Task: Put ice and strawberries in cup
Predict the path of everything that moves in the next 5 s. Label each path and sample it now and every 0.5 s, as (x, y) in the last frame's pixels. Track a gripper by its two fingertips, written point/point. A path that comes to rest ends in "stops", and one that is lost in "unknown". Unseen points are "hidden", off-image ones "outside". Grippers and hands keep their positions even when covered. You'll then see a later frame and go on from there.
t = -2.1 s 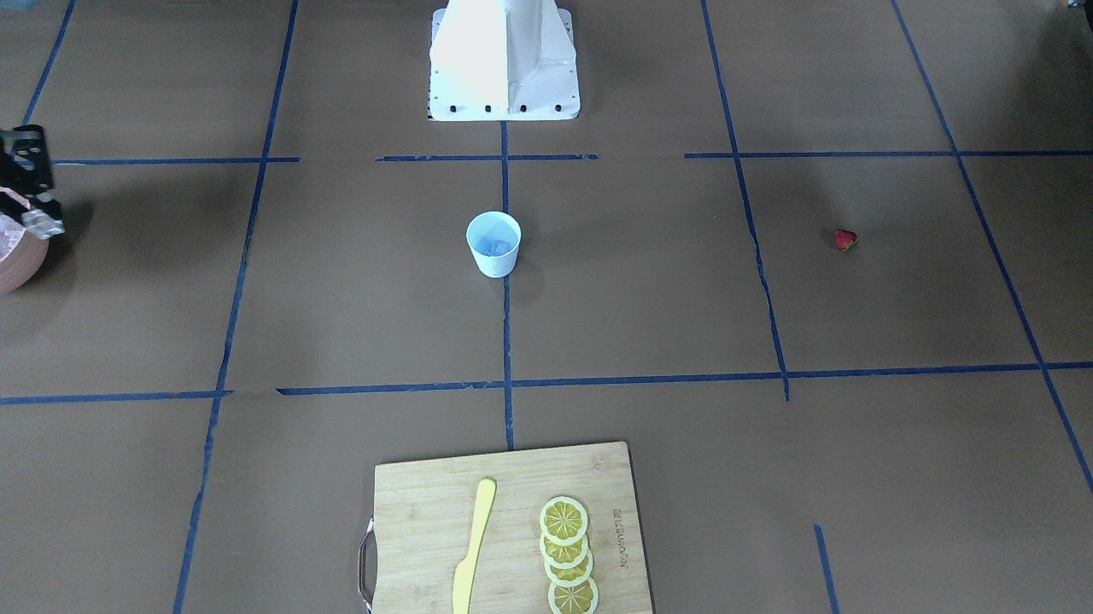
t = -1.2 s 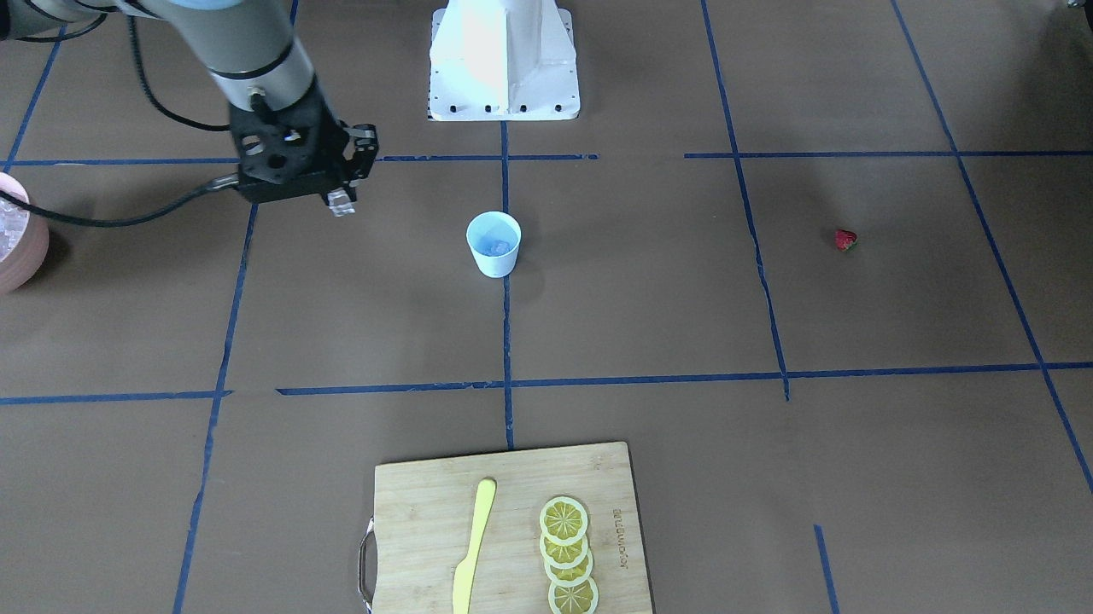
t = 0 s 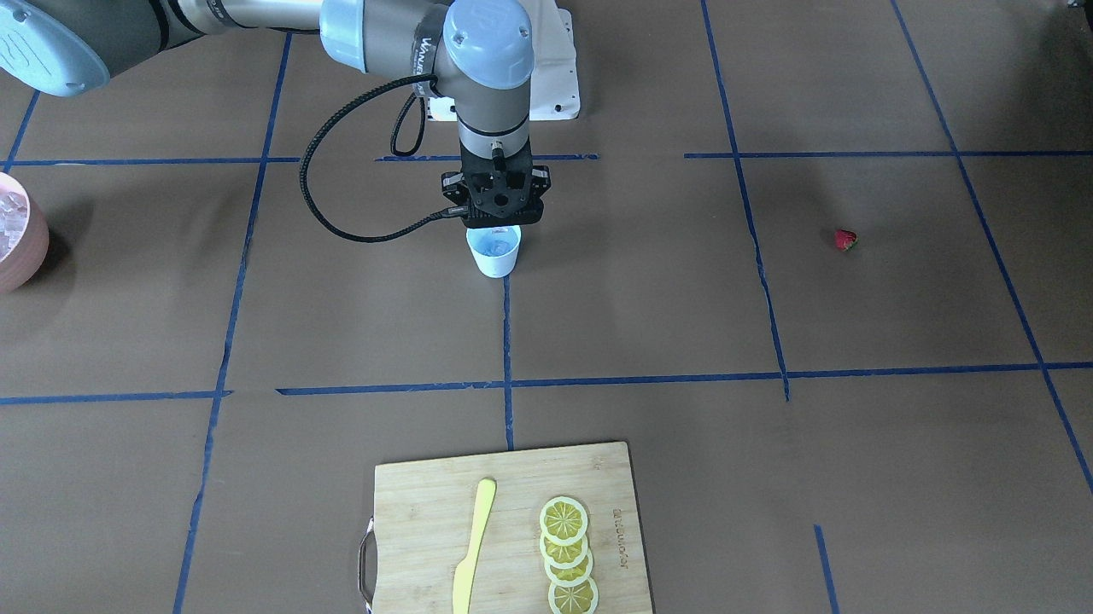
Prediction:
left gripper: (483, 225)/(507, 225) (470, 215)/(489, 217) (456, 205)/(471, 209) (401, 203)/(414, 208) (308, 211)/(321, 215) (215, 218)/(227, 222) (167, 222)/(179, 225) stops
right gripper: outside outside (1045, 223)/(1057, 217) (1009, 225)/(1022, 218) (938, 228)/(954, 221) (868, 231)/(886, 224) (832, 234)/(851, 228) (832, 239)/(853, 233) (832, 245)/(855, 238) stops

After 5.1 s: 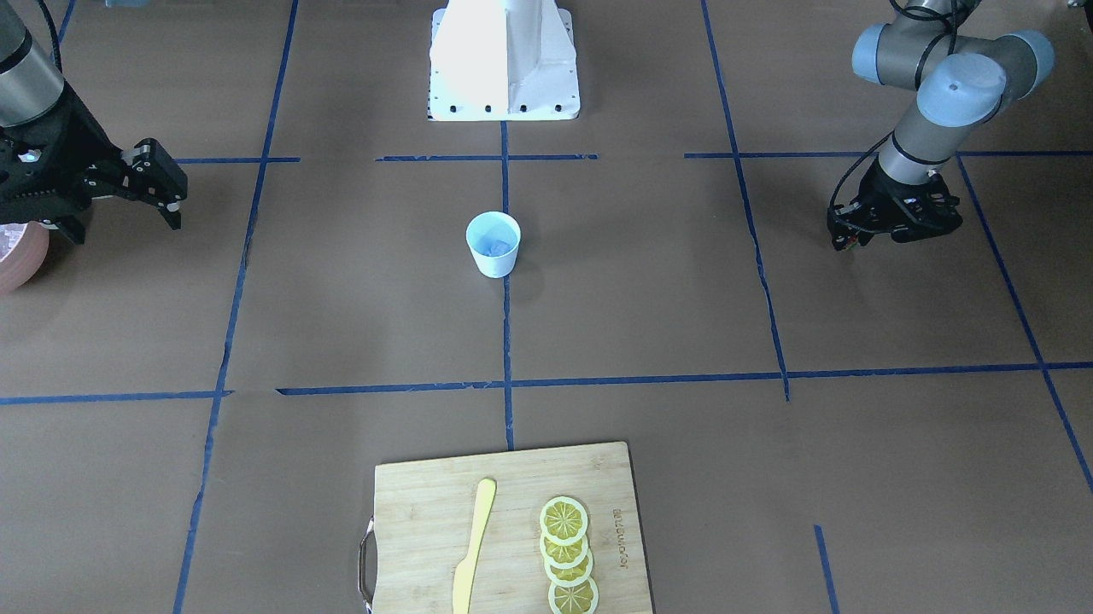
left gripper: (167, 222)/(178, 225) (128, 218)/(140, 222) (89, 215)/(102, 218) outside outside outside outside outside outside outside outside
right gripper: (837, 246)/(852, 242) (818, 230)/(834, 226) (800, 214)/(815, 211) (739, 209)/(754, 206) (639, 215)/(655, 213) (540, 221)/(555, 220) (484, 223)/(505, 223) (494, 221)/(518, 218) (534, 214)/(551, 207) (575, 207)/(584, 197) (715, 216)/(722, 206)

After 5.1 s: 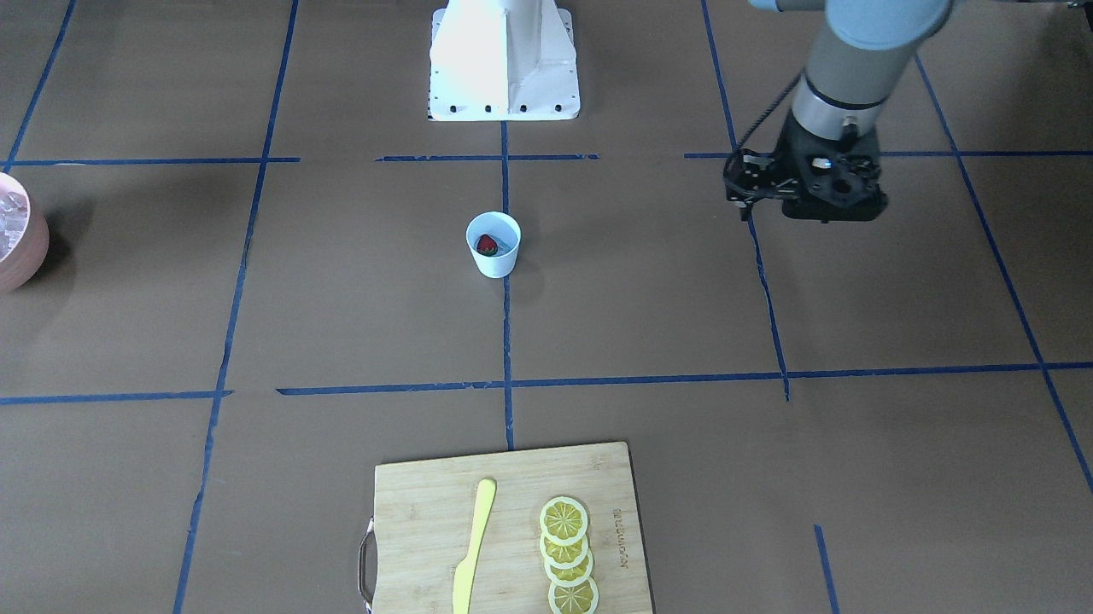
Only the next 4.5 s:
right gripper: (745, 218)/(751, 208) (842, 220)/(851, 210) (972, 208)/(981, 201) (1072, 198)/(1083, 193) outside outside outside outside outside outside

